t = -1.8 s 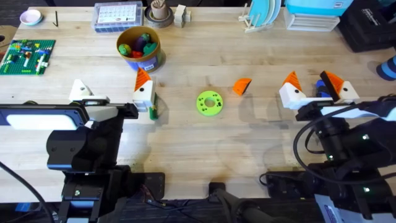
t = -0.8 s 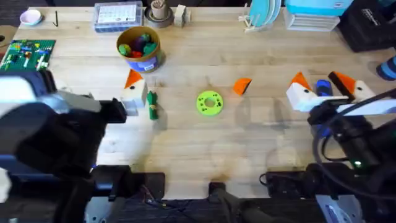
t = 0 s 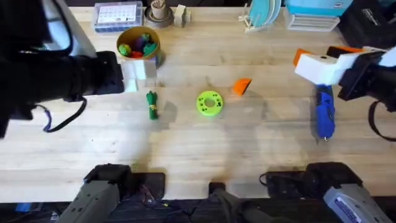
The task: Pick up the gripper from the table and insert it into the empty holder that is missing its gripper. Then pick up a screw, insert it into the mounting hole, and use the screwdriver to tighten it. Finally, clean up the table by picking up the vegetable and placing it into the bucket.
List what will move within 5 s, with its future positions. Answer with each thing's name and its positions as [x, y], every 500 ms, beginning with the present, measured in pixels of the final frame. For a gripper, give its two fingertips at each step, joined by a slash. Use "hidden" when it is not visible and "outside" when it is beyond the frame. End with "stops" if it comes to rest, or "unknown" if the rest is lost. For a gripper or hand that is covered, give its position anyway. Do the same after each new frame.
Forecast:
left gripper: [93, 57]/[148, 61] [119, 85]/[163, 87] [124, 102]/[164, 103] [126, 102]/[168, 103] [130, 105]/[169, 106] [127, 102]/[166, 104] [111, 72]/[155, 74] [88, 53]/[143, 54] [89, 52]/[152, 54] [94, 55]/[157, 57] [86, 21]/[153, 21]
right gripper: [298, 50]/[330, 48] [296, 51]/[327, 48] [296, 50]/[327, 48] [298, 45]/[329, 43] [298, 45]/[329, 43] [298, 45]/[329, 43] [298, 45]/[329, 43] [298, 45]/[329, 43] [295, 54]/[325, 52] [285, 97]/[301, 95] [281, 118]/[292, 116]

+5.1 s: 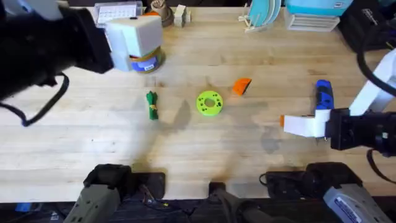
left gripper: [84, 12]/[152, 12] [101, 50]/[174, 64] [128, 73]/[186, 88] [134, 77]/[189, 93] [134, 77]/[189, 93] [134, 77]/[189, 93] [141, 78]/[194, 100] [153, 81]/[202, 112] [165, 88]/[209, 127] [169, 90]/[210, 132] [169, 90]/[210, 132]
right gripper: [281, 121]/[291, 119] [281, 121]/[291, 119] [281, 121]/[291, 119] [281, 121]/[291, 119] [281, 121]/[291, 119] [281, 121]/[291, 119] [281, 121]/[291, 119] [281, 121]/[291, 119] [280, 119]/[290, 117] [275, 99]/[287, 98] [254, 88]/[269, 84]

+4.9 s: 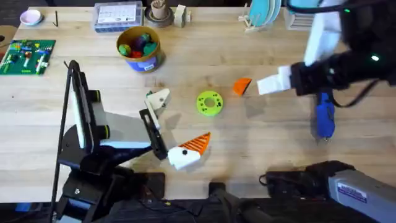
orange gripper finger with black pad: [242, 86] [242, 86] [242, 86] [251, 83] [260, 80] [250, 92] [227, 106] [202, 103] [181, 100] [176, 103] [166, 100]
left gripper: [169, 90]/[210, 132] [169, 90]/[210, 132] [169, 90]/[210, 132] [169, 90]/[210, 132] [169, 90]/[210, 132] [169, 90]/[210, 132] [169, 90]/[210, 132] [169, 90]/[210, 132] [169, 90]/[210, 132] [168, 89]/[210, 131] [162, 87]/[206, 123]
right gripper: [259, 89]/[273, 85] [236, 85]/[252, 81] [237, 92]/[249, 86] [247, 86]/[256, 84] [258, 80]/[264, 82] [250, 90]/[254, 94] [230, 103]/[232, 107] [207, 99]/[209, 105] [186, 94]/[189, 104] [180, 97]/[184, 107] [169, 93]/[172, 103]

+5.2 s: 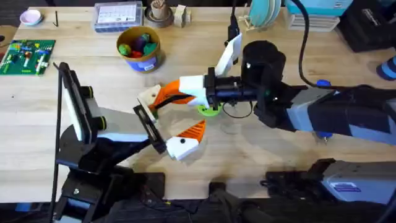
orange gripper finger with black pad: [162, 99] [162, 99] [162, 98] [166, 100] [173, 104] [179, 107] stops
left gripper: [159, 85]/[205, 120] [160, 85]/[205, 121] [160, 85]/[205, 122] [165, 87]/[208, 129] [179, 96]/[211, 138] [197, 107]/[212, 143] stops
right gripper: [165, 91]/[166, 101] [164, 91]/[166, 101] [164, 90]/[165, 100] [167, 94]/[169, 104] [178, 88]/[181, 99] [193, 74]/[197, 84] [231, 44]/[243, 55] [261, 28]/[278, 37] [252, 67]/[266, 62] [222, 102]/[239, 83] [211, 111]/[225, 94]

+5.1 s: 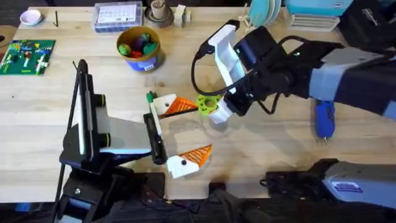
right gripper: [209, 113]/[223, 97] [210, 111]/[220, 99] [211, 110]/[217, 102] [210, 108]/[216, 100] [209, 107]/[215, 100] [209, 106]/[214, 100] [209, 105]/[213, 100] [209, 103]/[213, 100] [213, 91]/[218, 87] [212, 96]/[217, 91] [208, 109]/[213, 103]

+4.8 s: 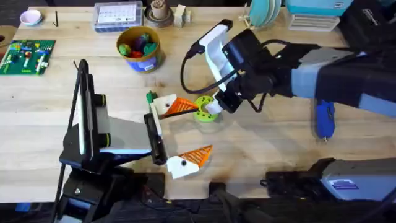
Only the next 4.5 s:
lime green ring holding screws: [206, 108] [205, 109] [202, 108] [207, 98] [215, 98] [220, 98] [226, 97] stops
right gripper: [208, 110]/[214, 103] [207, 108]/[212, 102] [209, 105]/[212, 102] [214, 96]/[217, 93] [221, 95]/[224, 92] [226, 97]/[229, 93] [230, 95]/[229, 89] [237, 87]/[233, 83] [208, 76]/[213, 67] [179, 65]/[194, 51]

